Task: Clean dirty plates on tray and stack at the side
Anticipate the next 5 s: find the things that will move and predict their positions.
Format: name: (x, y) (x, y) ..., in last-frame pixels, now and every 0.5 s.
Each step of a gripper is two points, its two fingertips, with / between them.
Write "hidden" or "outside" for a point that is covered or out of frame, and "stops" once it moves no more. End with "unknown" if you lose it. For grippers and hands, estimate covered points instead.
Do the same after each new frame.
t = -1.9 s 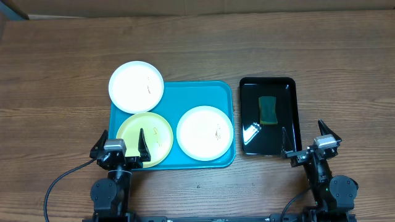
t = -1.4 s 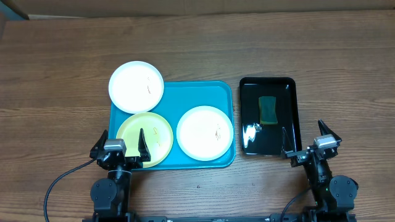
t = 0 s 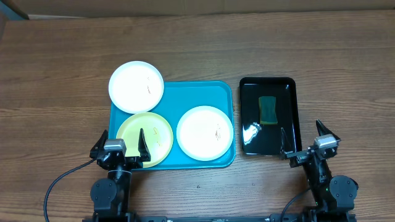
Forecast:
robot's right gripper: (283, 129)/(316, 121) (281, 129)/(309, 125) (290, 119)/(320, 123) (280, 109)/(298, 116) (268, 107)/(291, 110) (262, 120)/(281, 123) (261, 129)/(283, 131) (257, 111)/(282, 113) (269, 127)/(273, 127) (257, 103)/(283, 105) (265, 109)/(269, 109)

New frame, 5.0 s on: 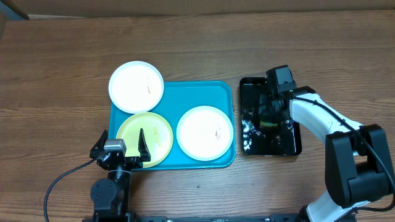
robot's left gripper: (108, 131)/(141, 130) (108, 131)/(141, 130) (107, 130)/(141, 129) (97, 121)/(139, 129) (137, 103)/(164, 108) (167, 133)/(178, 133) (179, 135)/(186, 134) (175, 131)/(182, 130) (176, 129)/(181, 129) stops
robot's right gripper: (265, 109)/(269, 109) (257, 113)/(284, 115) (257, 117)/(285, 119) (252, 117)/(280, 120) (253, 122)/(281, 125) (253, 123)/(281, 125) (253, 123)/(281, 125) (253, 123)/(281, 125) (253, 122)/(281, 125) (253, 124)/(280, 127) (259, 126)/(277, 128)

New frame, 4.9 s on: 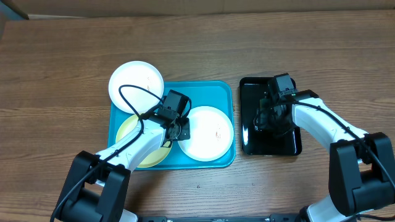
green and yellow sponge: (267, 113) (268, 113) (269, 117) (270, 118) (270, 119) (272, 116) (264, 113) (228, 114) (223, 117) (217, 117) (210, 117)
white plate: (206, 134) (206, 130) (206, 128) (206, 127) (206, 127) (206, 126) (204, 121) stops
robot's right gripper: (258, 126)/(276, 128) (263, 124)/(272, 125) (256, 116)/(283, 118) (261, 116)/(278, 118) (271, 123)/(271, 123) (272, 114)/(272, 114) (263, 114)/(264, 114) (232, 113)/(232, 113) (222, 118)/(224, 118) (222, 118)/(223, 117) (214, 118)/(214, 118)

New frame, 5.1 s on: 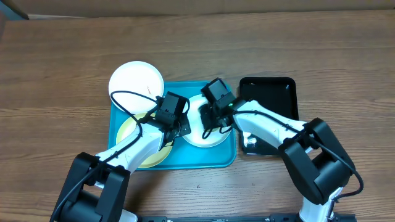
green and yellow sponge: (209, 117) (212, 104) (214, 110) (207, 117) (205, 122) (223, 113) (253, 105) (267, 113) (267, 118) stops
white plate: (206, 121) (206, 121) (206, 121) (206, 121) (206, 121) (206, 121) (206, 121) (204, 120) (198, 118) (191, 114) (191, 109)
robot's left gripper: (180, 126)/(180, 126) (180, 126)/(180, 126) (180, 126)/(180, 126) (180, 126)/(180, 126) (180, 126)/(180, 126) (180, 126)/(180, 126) (180, 126)/(180, 126) (179, 123)/(179, 123) (168, 118)/(168, 118) (165, 112)/(165, 112) (163, 101)/(163, 101)
robot's right gripper: (209, 119)/(209, 119) (215, 103)/(215, 103) (217, 110)/(217, 110) (210, 115)/(210, 115) (207, 129)/(207, 129) (211, 106)/(211, 106) (261, 101)/(261, 101) (267, 117)/(269, 118) (265, 118)/(276, 120) (266, 117)/(283, 120) (266, 110)/(285, 114)

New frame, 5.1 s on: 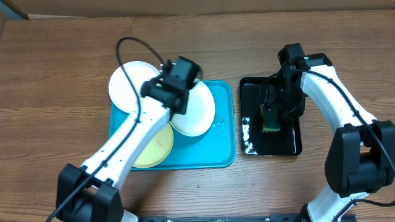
green and yellow sponge: (270, 118) (270, 118) (270, 118) (270, 118) (270, 119) (270, 121) (270, 123) (272, 126) (274, 128) stops
white plate: (191, 108) (195, 101) (196, 93) (205, 100) (211, 109) (215, 119) (219, 129) (207, 122) (197, 116) stops
robot's left gripper: (166, 99)/(166, 99) (180, 94)/(180, 94) (183, 87)/(184, 87) (188, 89)/(188, 89) (187, 108)/(187, 108) (193, 116)/(194, 116) (194, 116)/(194, 116) (176, 105)/(176, 105) (173, 103)/(173, 103) stops
robot's right gripper: (267, 111)/(286, 114) (268, 110)/(297, 117) (267, 108)/(296, 115) (267, 108)/(295, 115) (258, 111)/(283, 117) (267, 116)/(271, 116) (264, 125)/(278, 127) (264, 128)/(280, 130) (266, 133)/(280, 135) (269, 138)/(280, 140) (262, 131)/(286, 135)

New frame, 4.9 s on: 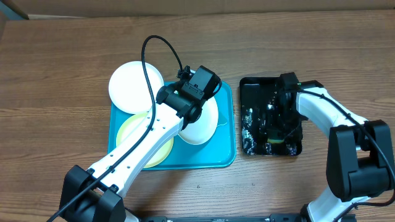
green and yellow sponge: (275, 130) (276, 129) (275, 129) (274, 128) (268, 118) (282, 121) (283, 121) (282, 121) (277, 120) (269, 119) (263, 118)
white plate: (197, 116) (197, 116) (196, 117) (196, 117) (196, 117) (196, 114) (196, 114) (197, 115) (200, 117) (203, 118) (205, 120)
robot's left gripper: (173, 103)/(173, 103) (173, 103)/(173, 103) (173, 103)/(173, 103) (173, 104)/(173, 104) (173, 103)/(173, 103) (171, 101)/(171, 101) (171, 101)/(171, 101) (172, 101)/(173, 101) (176, 104)/(176, 104) (180, 106)/(180, 106) (182, 106)/(182, 106)
robot's right gripper: (263, 135)/(286, 139) (266, 116)/(281, 119) (260, 112)/(287, 118) (265, 124)/(280, 127) (267, 112)/(268, 112) (279, 115)/(280, 115) (281, 115)/(282, 116) (280, 113)/(281, 113) (275, 115)/(275, 115) (273, 115)/(273, 115) (254, 113)/(254, 113)

